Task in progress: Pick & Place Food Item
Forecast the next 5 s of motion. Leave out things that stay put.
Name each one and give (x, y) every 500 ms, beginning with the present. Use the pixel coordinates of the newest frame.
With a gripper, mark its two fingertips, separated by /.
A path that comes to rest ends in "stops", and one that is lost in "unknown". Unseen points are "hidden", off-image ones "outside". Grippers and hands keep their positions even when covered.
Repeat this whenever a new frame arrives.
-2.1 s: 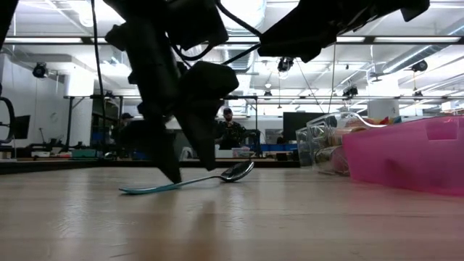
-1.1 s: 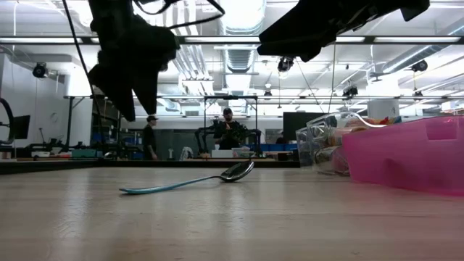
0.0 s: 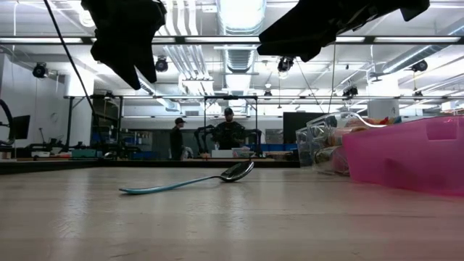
teal-handled metal spoon: (188, 181) (188, 181) (188, 181) (188, 181) (188, 181) (188, 181) (189, 180) (190, 170) (220, 153) (301, 146) (382, 138)
robot's right gripper: (259, 40)/(257, 51) (256, 37)/(254, 48) (217, 96)/(214, 100) (209, 159)/(201, 155) (221, 178)/(212, 172) (222, 184)/(213, 178) (216, 181)/(215, 181) (216, 181)/(215, 181) (220, 141)/(220, 141) (319, 92)/(318, 93) (432, 113)/(431, 114)

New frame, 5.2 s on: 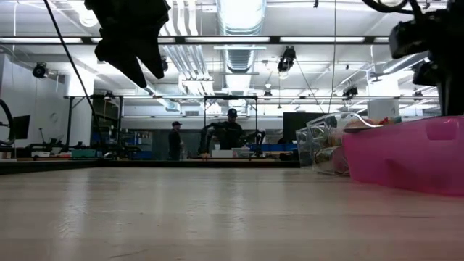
robot's left gripper: (145, 87)/(160, 78) (145, 87)/(160, 78) (145, 87)/(160, 78) (145, 87)/(160, 78) (145, 87)/(160, 78) (145, 87)/(160, 78) (145, 87)/(160, 78) (145, 87)/(160, 78) (147, 85)/(159, 79) (142, 88)/(163, 76) (69, 88)/(104, 70)
robot's right gripper: (455, 121)/(453, 121) outside outside outside (404, 118)/(396, 122) (317, 31)/(315, 41) (290, 22)/(287, 30) stops

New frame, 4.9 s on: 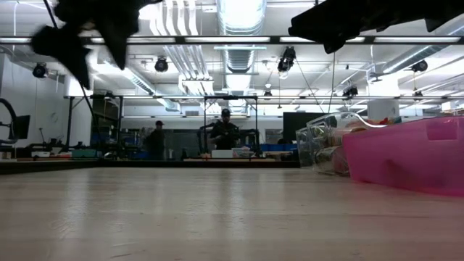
teal-handled metal spoon: hidden hidden hidden hidden hidden hidden hidden (33, 173) (102, 163) (219, 147) (246, 158)
robot's left gripper: (94, 91)/(124, 72) outside/(22, 51) outside outside outside outside outside outside (88, 175)/(89, 176) (227, 145)/(228, 144) (283, 123)/(284, 122)

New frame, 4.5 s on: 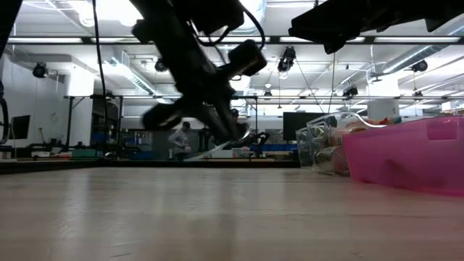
teal-handled metal spoon: (219, 147) (246, 158) (273, 169) (290, 176) stops
robot's left gripper: (227, 145)/(228, 144) (283, 123)/(284, 122) (290, 162)/(292, 160) (282, 173)/(286, 170) (277, 177)/(293, 163) (291, 115)/(300, 103) (236, 65)/(236, 65) (153, 36)/(153, 36) (114, 48)/(114, 48) (111, 63)/(111, 63) (111, 63)/(111, 63)

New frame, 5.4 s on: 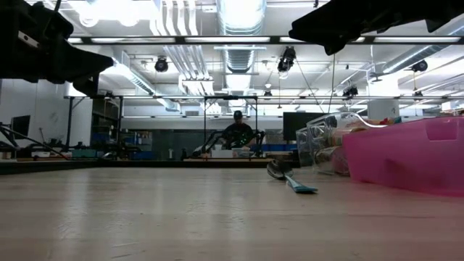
robot's left gripper: (112, 63)/(112, 63) (112, 64)/(112, 64) (112, 64)/(112, 64) (112, 68)/(112, 68) (113, 71)/(113, 71) stops
robot's right gripper: (291, 27)/(288, 35) (290, 24)/(289, 39) (297, 49)/(301, 63) (278, 98)/(288, 106) (270, 133)/(281, 136) (272, 159)/(288, 160) (278, 176)/(295, 175) (268, 177)/(285, 178) (267, 159)/(283, 158) (274, 170)/(290, 167) (274, 183)/(291, 180)

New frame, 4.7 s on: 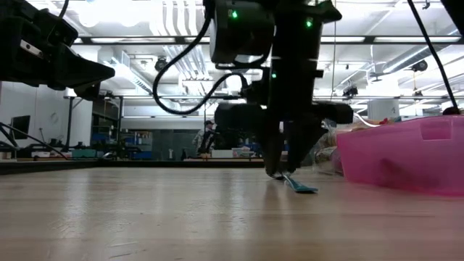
teal-handled metal spoon: (289, 178) (296, 178) (302, 178) (298, 145) (330, 73) (414, 51) hidden hidden hidden hidden hidden
robot's right gripper: (271, 174)/(288, 171) (276, 183)/(289, 181) (285, 184)/(286, 184) (266, 155)/(267, 155) (301, 75)/(301, 75) (390, 51)/(389, 51) (441, 112)/(440, 112) (446, 164)/(445, 164) (445, 170)/(442, 169) (451, 173)/(432, 166) (407, 110)/(394, 112)

